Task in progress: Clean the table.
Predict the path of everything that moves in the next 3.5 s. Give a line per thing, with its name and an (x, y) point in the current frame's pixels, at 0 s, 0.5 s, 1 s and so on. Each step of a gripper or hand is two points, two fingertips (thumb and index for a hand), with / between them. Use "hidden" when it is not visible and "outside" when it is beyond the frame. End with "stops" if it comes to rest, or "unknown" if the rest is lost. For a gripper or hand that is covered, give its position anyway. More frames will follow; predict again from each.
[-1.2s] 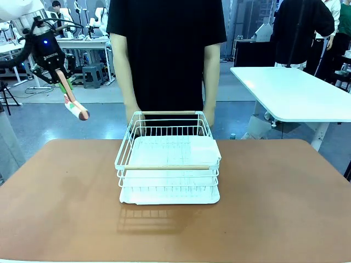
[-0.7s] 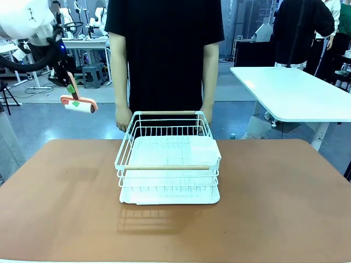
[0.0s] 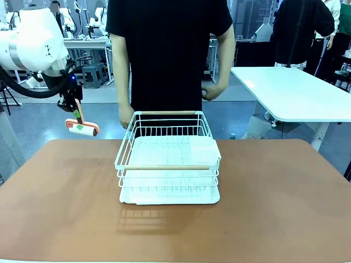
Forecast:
pink lint roller: (81, 122) (81, 133) (80, 143) (79, 152) (78, 159) stops
human hand on the left: (131, 123)/(128, 129) (131, 124)/(128, 129) (131, 124)/(128, 129) (131, 123)/(128, 129) (132, 122)/(129, 128) (131, 125)/(128, 130) (130, 127)/(126, 133) (128, 130)/(124, 135)
human hand on the right: (202, 88)/(202, 97) (202, 84)/(201, 93) (202, 80)/(200, 89) (202, 78)/(200, 88) (201, 77)/(200, 90) (203, 91)/(203, 101) (206, 107)/(207, 115) (209, 124)/(211, 129)
robot's left gripper: (80, 114)/(78, 117) (81, 127)/(79, 130) (78, 137)/(76, 140) (79, 137)/(74, 143) (76, 122)/(66, 136) (73, 109)/(62, 125) stops

